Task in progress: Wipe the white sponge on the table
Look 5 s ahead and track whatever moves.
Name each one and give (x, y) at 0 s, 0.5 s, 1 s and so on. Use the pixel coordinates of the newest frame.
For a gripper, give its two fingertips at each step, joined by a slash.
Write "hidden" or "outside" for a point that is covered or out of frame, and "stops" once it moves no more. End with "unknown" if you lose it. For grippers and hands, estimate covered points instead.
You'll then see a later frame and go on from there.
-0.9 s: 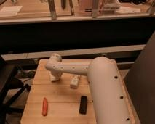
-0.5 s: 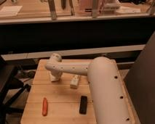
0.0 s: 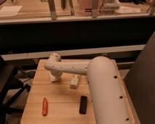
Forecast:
white sponge: (54, 77) (54, 77) (54, 77) (53, 77) (52, 77) (51, 77) (51, 79) (51, 79) (52, 80) (52, 80) (53, 81)
robot's right gripper: (61, 77)/(57, 77) (62, 75)/(52, 74) (61, 74)/(48, 73) (57, 75)/(48, 75) (53, 76)/(52, 76) (54, 76)/(52, 76) (53, 78)/(53, 78) (54, 78)/(53, 78) (54, 78)/(54, 78) stops

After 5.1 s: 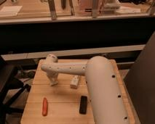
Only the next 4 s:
white sponge: (53, 81) (54, 81) (55, 82) (56, 83) (57, 84) (57, 85) (58, 87) (58, 88) (59, 89)
robot's right gripper: (55, 79)/(55, 79) (56, 80)/(55, 80) (57, 80)/(56, 80) (57, 80)/(56, 80) (58, 82)/(57, 82) (60, 83)/(59, 84) (60, 85)/(59, 85) (60, 86)/(59, 86) (60, 87)/(59, 87)

